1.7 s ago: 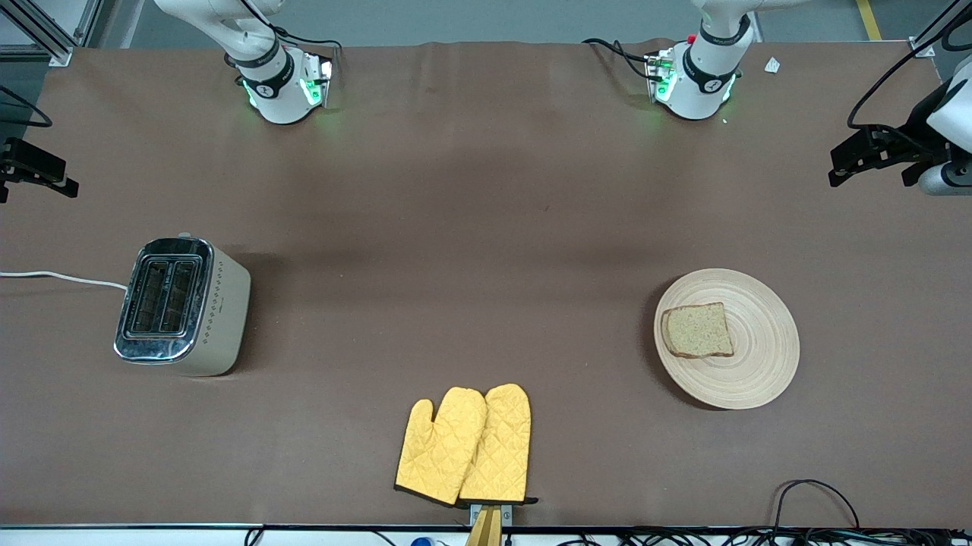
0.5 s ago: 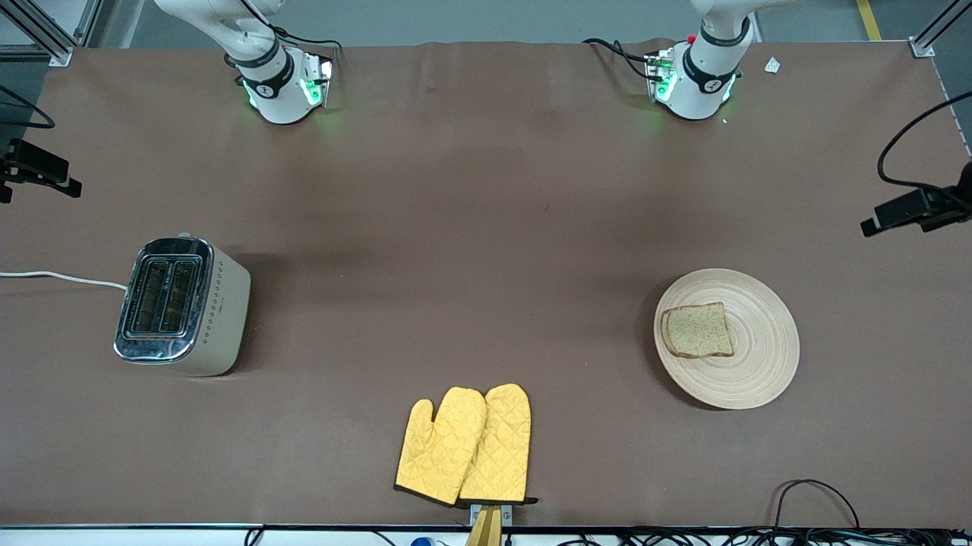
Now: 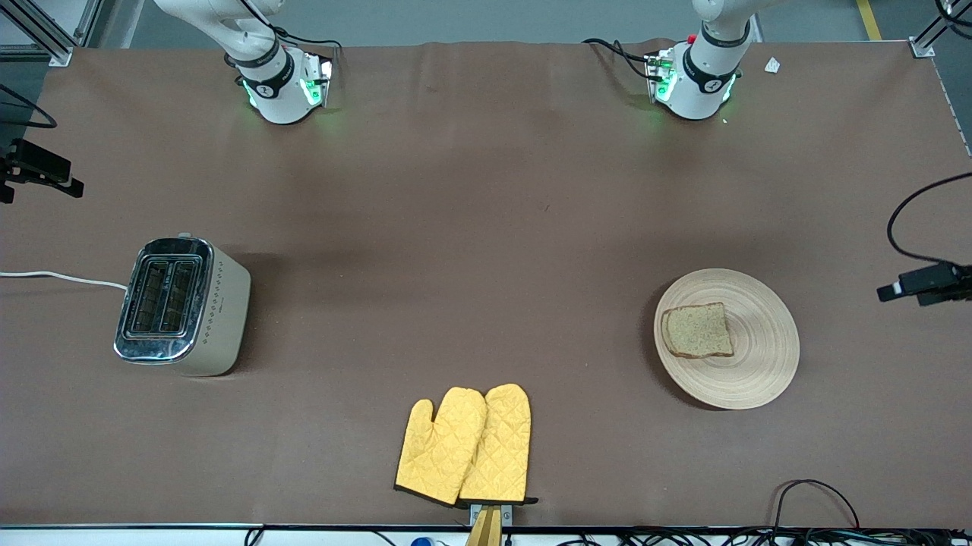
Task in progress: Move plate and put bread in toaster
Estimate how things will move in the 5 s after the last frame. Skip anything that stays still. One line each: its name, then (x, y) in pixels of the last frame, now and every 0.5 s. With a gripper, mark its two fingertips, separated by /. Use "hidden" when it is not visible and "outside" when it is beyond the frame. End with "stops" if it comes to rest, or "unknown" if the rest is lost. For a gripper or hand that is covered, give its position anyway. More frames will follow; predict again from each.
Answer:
round wooden plate: (726, 338) (726, 338) (726, 338) (726, 338) (725, 337) (722, 335) (705, 332) (659, 327) (551, 328) (471, 316) (444, 312)
slice of bread: (697, 331) (697, 331) (697, 331) (697, 331) (696, 329) (691, 325) (674, 318) (628, 310) (524, 309) (445, 300) (417, 300)
robot's left gripper: (881, 295)/(917, 300) (833, 336)/(853, 345) (801, 337)/(817, 348) (780, 340)/(790, 350) (774, 336)/(779, 343) (775, 337)/(776, 339) (768, 338)/(769, 340) (723, 338)/(723, 340) (608, 342)/(610, 344) (524, 324)/(525, 326) (493, 314)/(494, 314)
robot's right gripper: (14, 196)/(79, 191) (32, 195)/(96, 187) (80, 193)/(144, 179) (57, 194)/(121, 184) (39, 191)/(103, 183) (30, 188)/(93, 182) (63, 182)/(123, 173) (127, 203)/(184, 197) (197, 258)/(246, 252) (253, 303)/(298, 301) (308, 304)/(350, 306)

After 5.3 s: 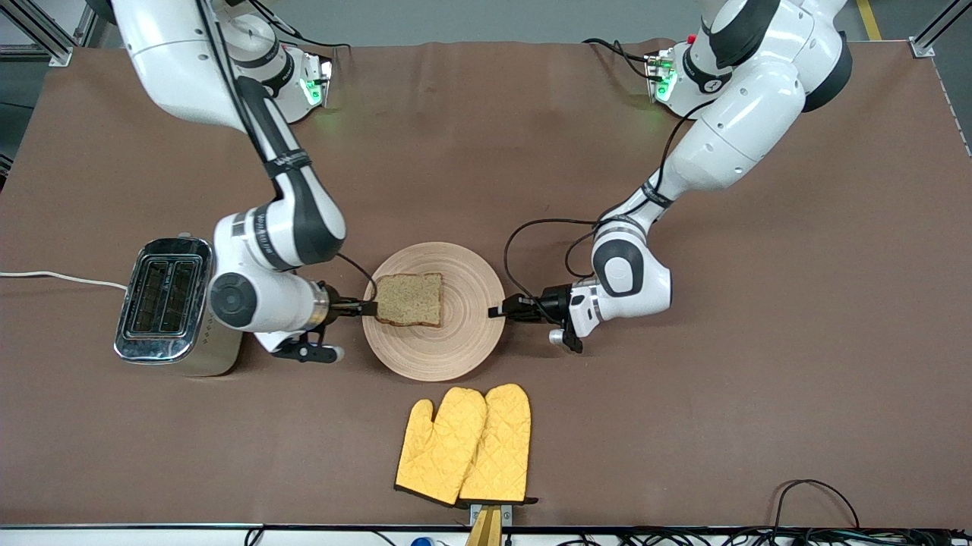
slice of bread: (407, 300) (407, 301) (407, 302) (407, 302) (407, 302) (397, 303) (380, 304) (352, 304) (262, 300) (215, 294) (196, 294)
robot's left gripper: (488, 312)/(489, 313) (485, 313)/(491, 317) (527, 346)/(544, 355) (617, 378)/(635, 385) (669, 371)/(695, 379) (699, 340)/(736, 345) (762, 306)/(809, 311) (829, 246)/(890, 247) (859, 198)/(926, 195) (849, 192)/(916, 190) (846, 190)/(912, 187)
robot's right gripper: (329, 305)/(370, 308) (354, 293)/(394, 298) (357, 293)/(393, 298) (364, 293)/(389, 296) (370, 295)/(387, 297) (375, 296)/(385, 298) (379, 297)/(381, 298) (325, 291)/(327, 291) (230, 280)/(232, 281) (177, 267)/(180, 268) (116, 270)/(118, 271)

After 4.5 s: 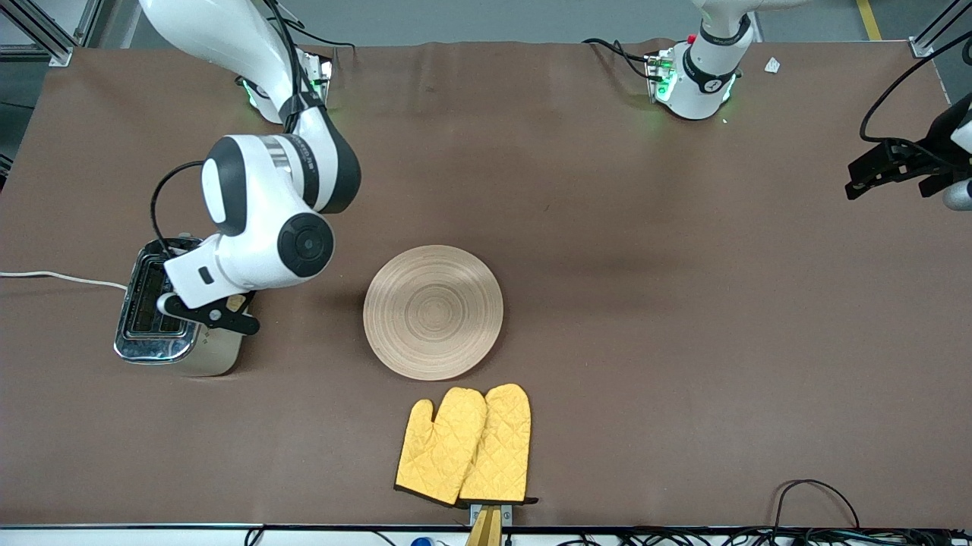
slice of bread: (217, 294) (198, 294) (179, 293) (160, 293) hidden hidden (169, 302) stops
robot's left gripper: (851, 193)/(918, 191) (846, 190)/(913, 187) (845, 190)/(911, 188) (847, 190)/(914, 188) (849, 191)/(915, 188) (848, 191)/(915, 188) (848, 191)/(914, 188) (849, 191)/(916, 188) (841, 190)/(908, 188) (817, 182)/(884, 183) (818, 181)/(886, 182)
robot's right gripper: (183, 268)/(185, 269) (117, 270)/(120, 271) (129, 273)/(131, 274) (135, 287)/(138, 288) (150, 292)/(178, 296) (154, 288)/(211, 300) (134, 257)/(196, 273) (42, 227)/(111, 234) (9, 217)/(76, 217) (8, 199)/(74, 196) (16, 193)/(82, 189)

